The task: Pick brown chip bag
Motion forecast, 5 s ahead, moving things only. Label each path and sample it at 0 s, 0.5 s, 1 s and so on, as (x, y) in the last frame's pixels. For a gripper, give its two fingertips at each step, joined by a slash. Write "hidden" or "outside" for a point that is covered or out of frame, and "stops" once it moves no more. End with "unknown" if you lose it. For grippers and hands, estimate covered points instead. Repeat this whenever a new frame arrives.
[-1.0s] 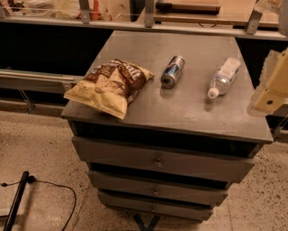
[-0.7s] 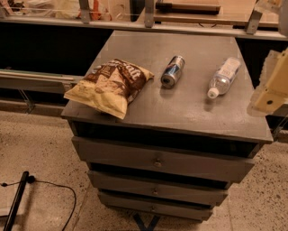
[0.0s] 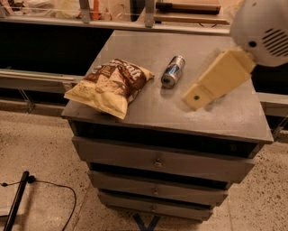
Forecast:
robot gripper: (181, 107)/(226, 14) (136, 121)/(182, 43) (114, 129)/(159, 65) (111, 127)/(153, 69) (110, 125)/(151, 70) (103, 124)/(145, 75) (104, 124)/(144, 79) (104, 123)/(143, 81) (99, 120)/(137, 78) (98, 115)/(131, 75) (102, 108)/(126, 77)

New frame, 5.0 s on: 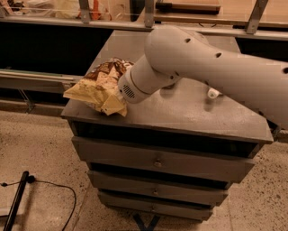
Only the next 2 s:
brown chip bag: (109, 86) (112, 82) (116, 74) (132, 54) (144, 37)
blue and silver can: (173, 72) (173, 72) hidden (178, 73) (180, 72)
robot gripper: (102, 108)/(126, 77) (109, 99)/(123, 80) (115, 86)/(126, 74) (129, 63)/(138, 54) (141, 45)/(149, 37)

